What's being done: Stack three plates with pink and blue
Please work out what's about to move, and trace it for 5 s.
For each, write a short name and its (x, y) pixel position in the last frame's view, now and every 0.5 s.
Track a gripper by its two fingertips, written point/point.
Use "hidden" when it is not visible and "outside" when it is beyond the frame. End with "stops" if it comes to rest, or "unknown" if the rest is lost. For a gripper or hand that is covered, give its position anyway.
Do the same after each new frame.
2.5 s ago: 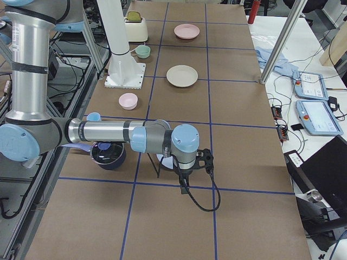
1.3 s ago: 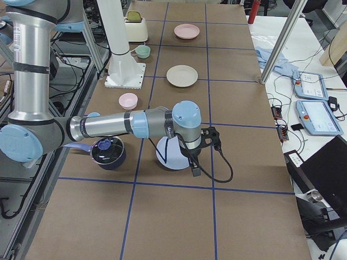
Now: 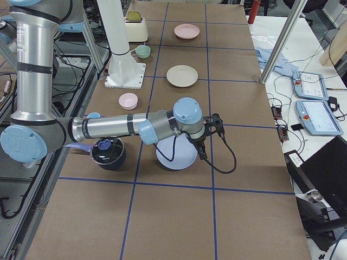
pink plate: (187, 31) (187, 31) (187, 31) (187, 32) (187, 33) (186, 33) (186, 38) (188, 51) (189, 64) (187, 72) (185, 73)
right gripper: outside outside outside (190, 26)/(189, 23) (189, 27)/(189, 25) (189, 28)/(189, 25) (189, 32)/(189, 30) (190, 44)/(189, 42) (190, 56)/(189, 54) (187, 63)/(187, 61) (186, 63)/(185, 61)

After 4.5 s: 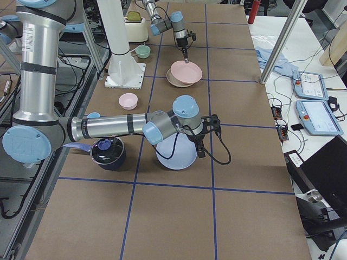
blue plate: (177, 151) (177, 151) (177, 151) (177, 151) (177, 151) (177, 151) (177, 151) (177, 149) (177, 148) (179, 138) (189, 105)
left gripper: (202, 158)/(201, 152) (202, 158)/(201, 152) (202, 158)/(201, 152) (199, 159)/(198, 153) (192, 160)/(191, 154) (184, 165)/(184, 159) (177, 174)/(178, 167) (177, 172)/(178, 166) (177, 169)/(177, 164) (179, 158)/(179, 154) (187, 123)/(187, 119)
right gripper: (187, 63)/(187, 61) (186, 63)/(185, 61) (184, 64)/(184, 62) (185, 57)/(186, 54) (188, 41)/(191, 37) (193, 26)/(198, 22) (199, 14)/(206, 8) stops

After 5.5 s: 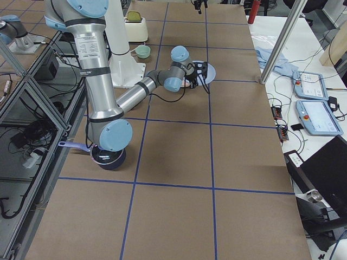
blue plate: (199, 73) (193, 74) (187, 74) (183, 75) stops
left gripper: (194, 88)/(195, 84) (189, 86)/(190, 83) (184, 85)/(185, 81) (183, 88)/(183, 84) (195, 110)/(197, 107) (207, 132)/(211, 129) (210, 153)/(214, 150) (195, 172)/(198, 167) (181, 191)/(182, 185) (179, 194)/(179, 188) (178, 194)/(179, 187)

